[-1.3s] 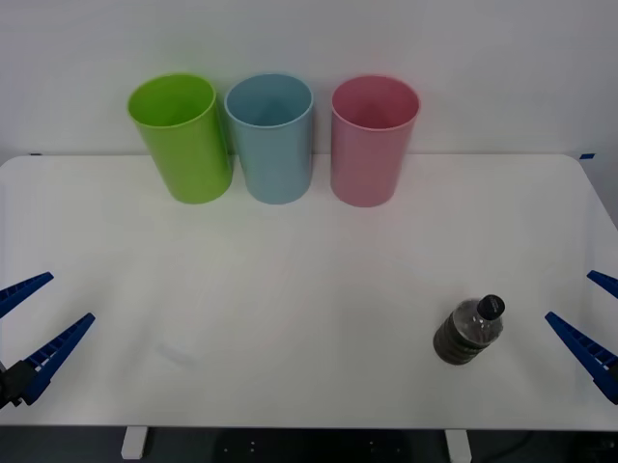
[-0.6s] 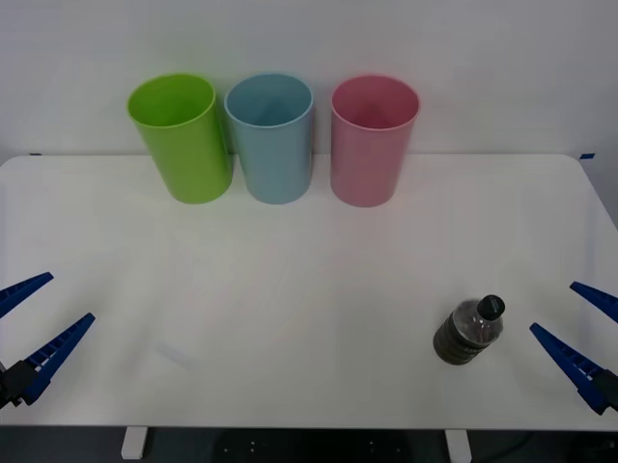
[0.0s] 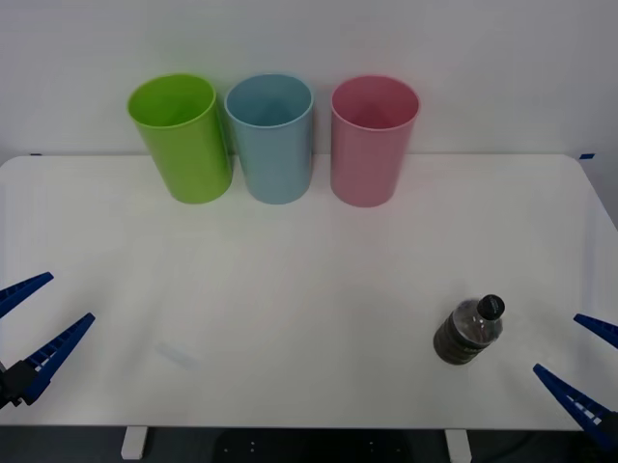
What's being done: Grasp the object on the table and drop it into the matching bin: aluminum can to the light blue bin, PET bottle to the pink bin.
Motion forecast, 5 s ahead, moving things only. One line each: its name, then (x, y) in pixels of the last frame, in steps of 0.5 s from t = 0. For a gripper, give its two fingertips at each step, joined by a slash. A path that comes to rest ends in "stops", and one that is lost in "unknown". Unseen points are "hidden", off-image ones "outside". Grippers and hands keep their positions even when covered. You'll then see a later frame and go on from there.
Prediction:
PET bottle with black cap: (469, 330) (469, 330) (469, 330) (469, 330) (469, 330) (469, 330) (469, 330) (466, 330) (469, 329) (475, 308) (490, 265)
robot's right gripper: (542, 367)/(578, 321) (531, 382)/(571, 335) (508, 384)/(548, 343) (483, 372)/(525, 336) (458, 360)/(500, 326) (436, 344)/(475, 312) (430, 339)/(471, 308) (441, 329)/(461, 313) (449, 323)/(458, 316) (453, 302)/(462, 295) (469, 266)/(478, 260)

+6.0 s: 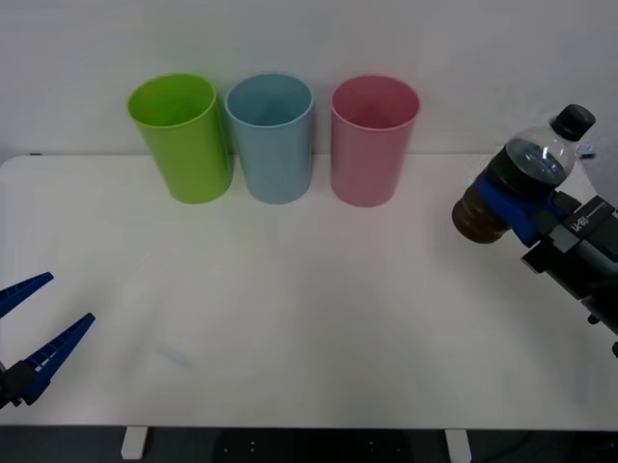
PET bottle with black cap: (520, 176) (490, 135) (459, 93) (428, 57) (398, 42) (391, 38) (377, 101) hidden hidden hidden hidden
robot's right gripper: (486, 170)/(496, 165) (477, 115)/(487, 112) (444, 79)/(454, 76) (402, 52)/(412, 49) (378, 40)/(388, 39) (372, 37)/(383, 36) (359, 40)/(393, 34) (349, 42)/(399, 33) (355, 59)/(404, 46) (374, 97)/(422, 77) (404, 155)/(449, 123)

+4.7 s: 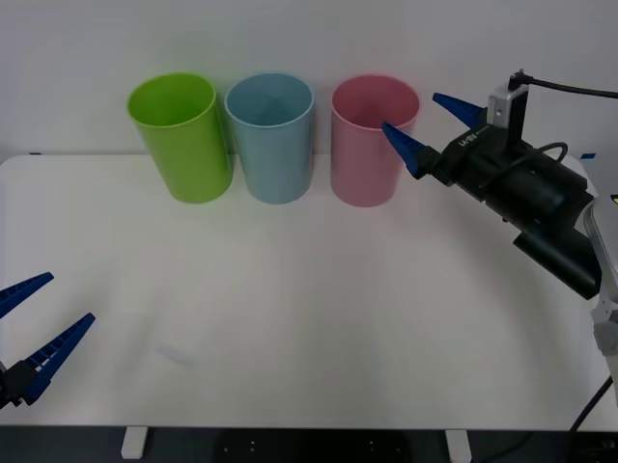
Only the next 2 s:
robot's right gripper: (388, 126)/(434, 100) (417, 184)/(463, 145) (450, 239)/(492, 190) (483, 281)/(524, 233) (501, 305)/(540, 257)

